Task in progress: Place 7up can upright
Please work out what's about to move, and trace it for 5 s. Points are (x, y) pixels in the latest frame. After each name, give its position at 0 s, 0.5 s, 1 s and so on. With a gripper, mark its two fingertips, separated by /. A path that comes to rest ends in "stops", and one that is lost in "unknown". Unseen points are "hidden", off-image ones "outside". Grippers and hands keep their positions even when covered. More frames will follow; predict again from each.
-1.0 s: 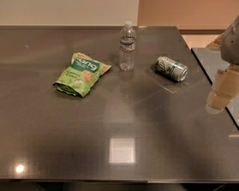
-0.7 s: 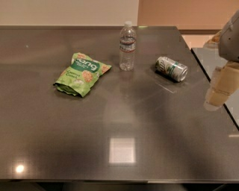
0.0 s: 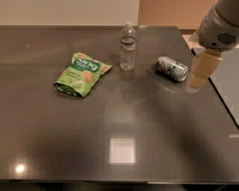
silver and green 7up can: (172, 69) (172, 69) (172, 69) (172, 69) (172, 69) (172, 69) (172, 69) (172, 69) (172, 67) (171, 61) (168, 59)
robot gripper with beige fingers: (191, 90)/(192, 39) (176, 78)/(184, 37) (165, 69)/(180, 38) (159, 69)/(177, 45) (157, 71)/(176, 51) (156, 73)/(176, 55) (156, 74)/(174, 58) (158, 74)/(172, 60) (161, 71)/(170, 60) (160, 65)/(168, 55) (158, 63)/(165, 52)

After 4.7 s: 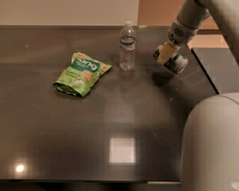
silver and green 7up can: (170, 59) (167, 59) (163, 60) (163, 66) (161, 71) (158, 75) (155, 76) (153, 77) (153, 79) stops
robot gripper with beige fingers: (159, 63)/(168, 53) (157, 63)/(163, 52) (154, 64)/(159, 51) (153, 69)/(158, 57) (152, 74)/(156, 61) (150, 77)/(154, 64) (148, 79)/(153, 65) (147, 80)/(152, 67) (147, 82)/(151, 68) (146, 83)/(151, 69) (146, 84)/(150, 70)

